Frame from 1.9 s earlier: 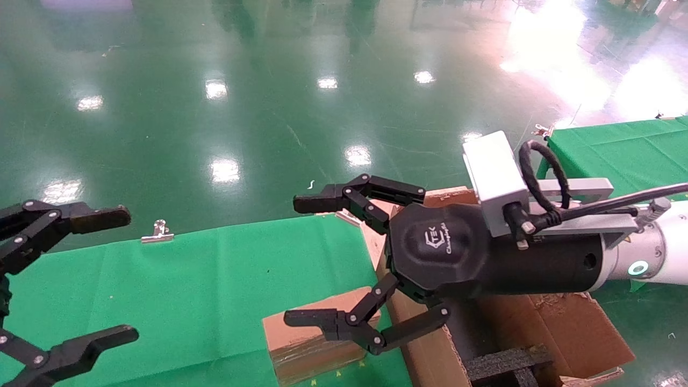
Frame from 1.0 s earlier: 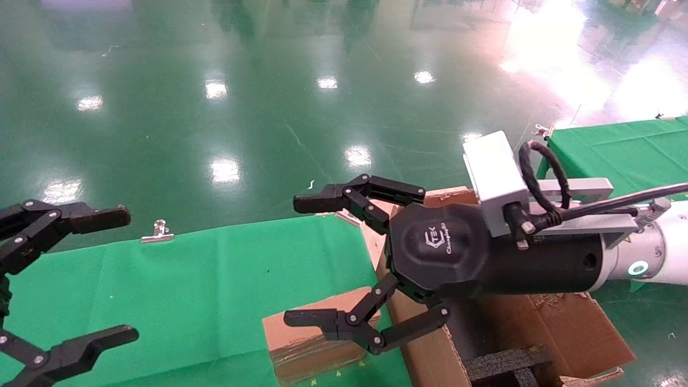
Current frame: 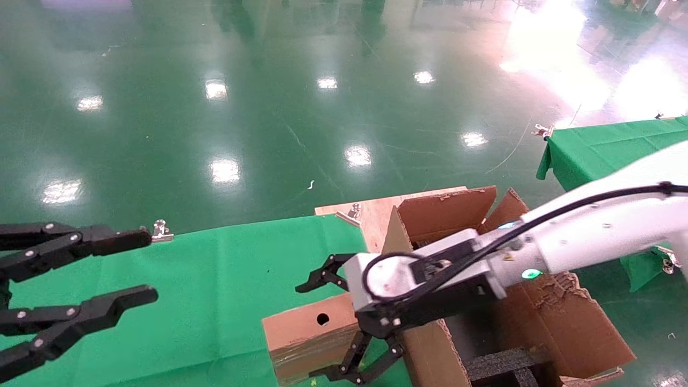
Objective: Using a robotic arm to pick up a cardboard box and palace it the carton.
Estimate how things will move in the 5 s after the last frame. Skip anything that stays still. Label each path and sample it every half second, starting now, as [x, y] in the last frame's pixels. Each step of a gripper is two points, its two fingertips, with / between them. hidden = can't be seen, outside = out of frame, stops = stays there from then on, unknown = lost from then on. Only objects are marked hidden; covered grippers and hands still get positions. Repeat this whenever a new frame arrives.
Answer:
small cardboard box: [320, 336] [320, 336] [320, 336] [320, 336] [319, 320] [317, 278] [316, 231] [333, 173] [427, 168] [504, 194] [521, 203]
robot's left gripper: [96, 302]/[91, 244] [102, 279]/[100, 261] [102, 272]/[101, 267] [102, 279]/[100, 261] [97, 299]/[92, 245] [85, 323]/[77, 231] [78, 332]/[70, 227] stops
robot's right gripper: [314, 362]/[302, 296] [331, 354]/[312, 300] [339, 342]/[317, 295] [337, 341]/[317, 297] [331, 335]/[318, 307] [326, 313]/[320, 300] [330, 226]/[326, 215] [352, 170]/[349, 158] [442, 162]/[440, 152] [526, 190]/[524, 181] [546, 202]/[545, 193]

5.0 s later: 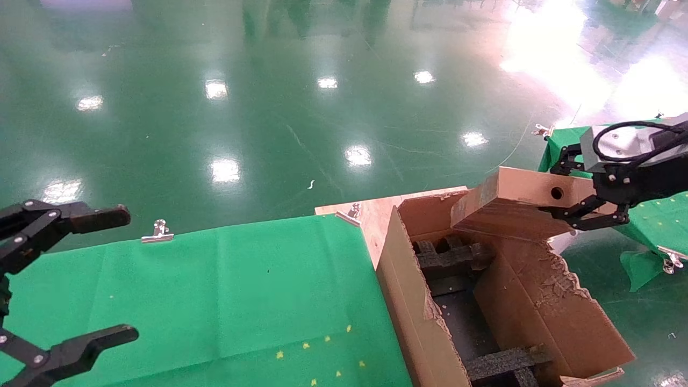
small cardboard box: [521, 203] [537, 215] [557, 240] [554, 250] [546, 264] [531, 277] [521, 284] [516, 292] [511, 301] stops
robot's right gripper: [546, 202]/[545, 193] [550, 210]/[553, 204] [566, 223]/[571, 220] [565, 229]/[570, 226] [554, 247]/[559, 245] [533, 259]/[539, 257] [520, 271]/[525, 269] [510, 285]/[515, 283] [506, 298]/[511, 295] [505, 299]/[511, 296] [505, 295]/[519, 288]

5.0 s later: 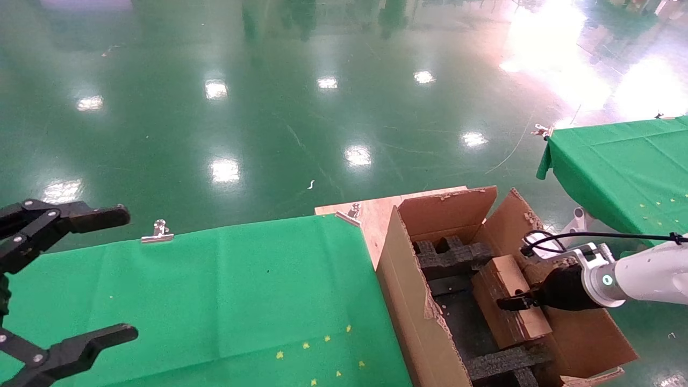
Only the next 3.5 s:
small cardboard box: [511, 302] [505, 309] [500, 316] stops
robot's right gripper: [505, 295]/[519, 288] [498, 265]/[522, 252] [461, 197]/[487, 179] [433, 182]/[457, 161] [389, 194]/[410, 168] [343, 212]/[360, 176] [312, 240]/[324, 185] [301, 285]/[306, 203]

